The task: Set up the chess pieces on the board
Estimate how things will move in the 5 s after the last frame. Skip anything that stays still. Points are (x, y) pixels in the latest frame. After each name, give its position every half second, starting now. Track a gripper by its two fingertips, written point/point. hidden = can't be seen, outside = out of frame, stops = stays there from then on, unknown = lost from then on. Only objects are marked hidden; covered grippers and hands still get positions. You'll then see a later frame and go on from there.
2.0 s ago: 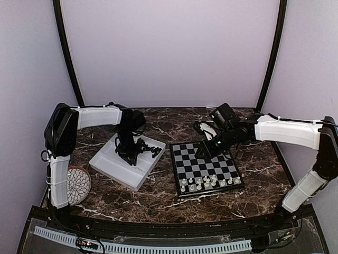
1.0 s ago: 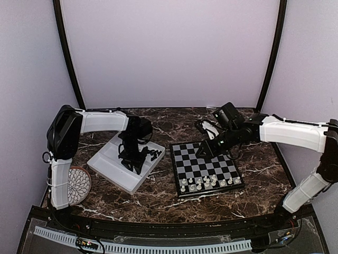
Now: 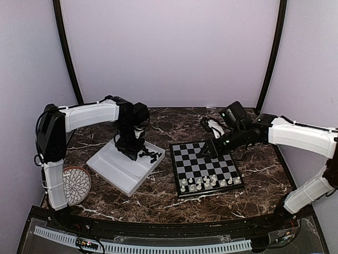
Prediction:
white pawn: hidden hidden hidden (173, 197) (185, 204) (192, 220) (194, 226) hidden hidden hidden hidden
robot's left gripper: (134, 160)/(136, 160) (135, 165)/(137, 165) (147, 171)/(148, 170) (153, 174)/(155, 172) (155, 168)/(158, 166) (159, 169)/(163, 174) (188, 209)/(189, 218) (198, 220)/(196, 229) (198, 224)/(195, 232) (196, 224)/(195, 230) (199, 219)/(198, 221)
robot's right gripper: (200, 154)/(204, 153) (187, 155)/(191, 154) (162, 162)/(165, 161) (163, 168)/(167, 166) (173, 171)/(176, 169) (196, 172)/(199, 169) (213, 175)/(217, 173) (222, 175)/(227, 173) stops

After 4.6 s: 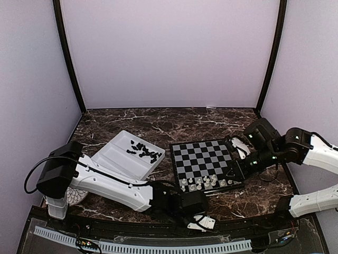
chessboard: (206, 168) (206, 168) (206, 168) (206, 168) (206, 168) (202, 169) (198, 168) stops
robot's left gripper: (196, 225)/(195, 228) (203, 211)/(203, 213) (221, 160)/(221, 161) (223, 165)/(224, 166) (219, 162)/(220, 163) (216, 164)/(216, 165) (213, 170)/(214, 171) (211, 174)/(212, 175) (209, 178)/(210, 179) stops
robot's right gripper: (223, 176)/(228, 174) (224, 169)/(228, 167) (241, 155)/(247, 153) (250, 156)/(251, 156) (242, 167)/(242, 167) (234, 176)/(234, 176) (231, 179)/(231, 179) stops

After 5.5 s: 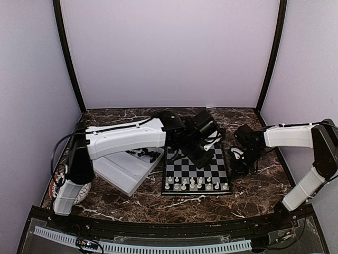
white pawn: (137, 176) (137, 176) (137, 176) (137, 176) hidden (137, 165) hidden (186, 142) hidden hidden (191, 161)
robot's left gripper: (203, 158)/(208, 164) (130, 151)/(140, 155) (132, 169)/(141, 171) (132, 175)/(141, 178) (130, 175)/(134, 177) (136, 168)/(137, 168) (144, 157)/(145, 157) (180, 137)/(181, 137) (191, 154)/(191, 155) (191, 160)/(193, 161) (189, 160)/(193, 163)
robot's right gripper: (231, 178)/(231, 178) (228, 154)/(232, 154) (227, 163)/(230, 163) (225, 164)/(228, 164) (224, 162)/(228, 163) (225, 158)/(228, 159) (220, 148)/(223, 148) (221, 140)/(224, 140) (226, 143)/(229, 143) (223, 146)/(226, 146) (222, 146)/(225, 146)

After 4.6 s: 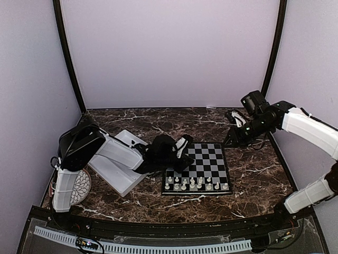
white pawn: hidden (191, 161) (191, 161) (191, 161) (194, 161) (204, 163) (218, 173) (217, 177) (216, 179) stops
robot's left gripper: (192, 160)/(193, 162) (190, 154)/(194, 157) (163, 122)/(171, 125) (146, 134)/(154, 136) (144, 135)/(153, 137) (145, 136)/(154, 139) (148, 138)/(157, 141) (148, 139)/(157, 141) (147, 142)/(156, 144) (144, 147)/(153, 150) (131, 165)/(140, 168)
robot's right gripper: (223, 146)/(226, 146) (221, 148)/(224, 148) (192, 158)/(196, 157) (189, 160)/(193, 159) (192, 161)/(193, 161) (203, 156)/(204, 156) (220, 173)/(220, 172) (218, 175)/(219, 175) (216, 177)/(217, 177) (212, 172)/(215, 171) (211, 168)/(215, 166)

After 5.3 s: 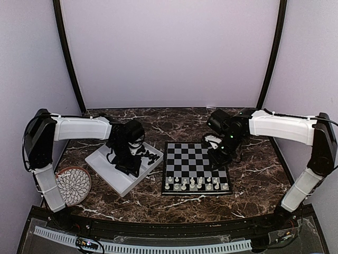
white pawn: (134, 179) (133, 179) hidden hidden (146, 162) (168, 167) (176, 171) (175, 171) (175, 171) (175, 171) (178, 171)
robot's left gripper: (129, 174)/(138, 176) (129, 176)/(137, 178) (127, 176)/(133, 179) (130, 182)/(132, 184) (138, 168)/(139, 169) (171, 159)/(172, 159) (176, 166)/(179, 169) (171, 157)/(176, 160) (131, 128)/(137, 130) (127, 135)/(134, 137) (127, 135)/(134, 137)
robot's right gripper: (210, 170)/(214, 168) (210, 170)/(214, 169) (211, 170)/(214, 168) (212, 171)/(215, 169) (213, 170)/(217, 168) (221, 161)/(225, 160) (224, 162)/(227, 161) (216, 160)/(219, 159) (177, 157)/(181, 155) (172, 170)/(176, 167) (175, 170)/(176, 170)

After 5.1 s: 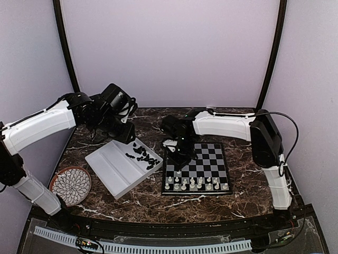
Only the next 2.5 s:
white pawn: (179, 171) (203, 168) (221, 174) (223, 179) stops
robot's left gripper: (128, 136)/(135, 138) (140, 134)/(146, 136) (145, 134)/(151, 135) (143, 138)/(150, 139) (140, 136)/(147, 138) (138, 138)/(145, 139)
robot's right gripper: (177, 170)/(178, 169) (206, 163)/(206, 162) (221, 172)/(222, 172) (223, 176)/(224, 175) (222, 176)/(223, 176) (219, 173)/(224, 170)

